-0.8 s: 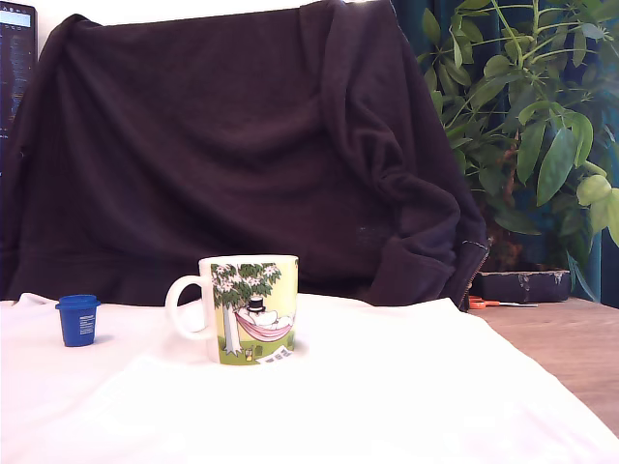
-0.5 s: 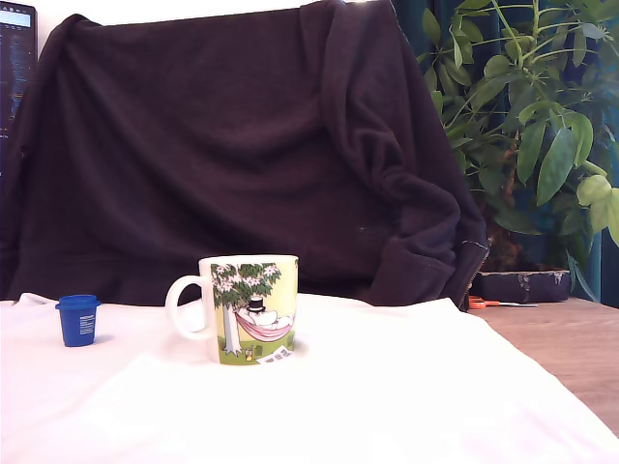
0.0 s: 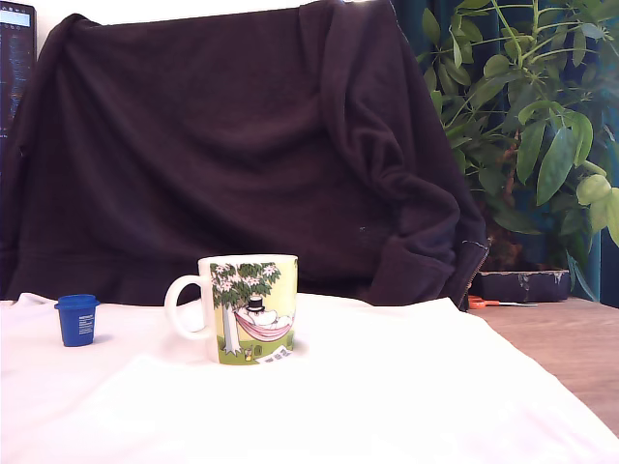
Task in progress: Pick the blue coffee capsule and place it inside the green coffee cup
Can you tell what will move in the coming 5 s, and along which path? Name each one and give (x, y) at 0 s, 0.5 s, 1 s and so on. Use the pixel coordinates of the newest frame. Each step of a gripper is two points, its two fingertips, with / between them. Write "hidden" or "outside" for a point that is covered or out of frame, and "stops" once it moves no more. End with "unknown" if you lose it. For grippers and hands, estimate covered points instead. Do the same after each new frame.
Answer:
blue coffee capsule: (77, 320) (77, 320) (77, 320) (77, 320) (77, 320) (77, 320) (77, 320) (85, 284) (140, 266) (194, 248) (240, 234)
gripper: outside outside outside/(22, 209) (27, 283)/(81, 276) (53, 305)/(103, 303) (69, 332)/(113, 330) (88, 333)/(113, 332) (111, 295)/(127, 292) (206, 230)/(218, 220) (248, 217)/(260, 208) (259, 252)/(273, 252)

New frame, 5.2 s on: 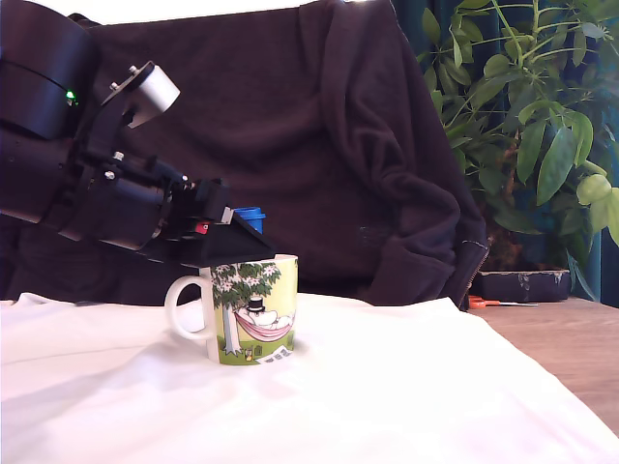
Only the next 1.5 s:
gripper: (261, 253)/(276, 254) (252, 253)/(281, 253) (229, 157)/(254, 152) (116, 112)/(118, 112)

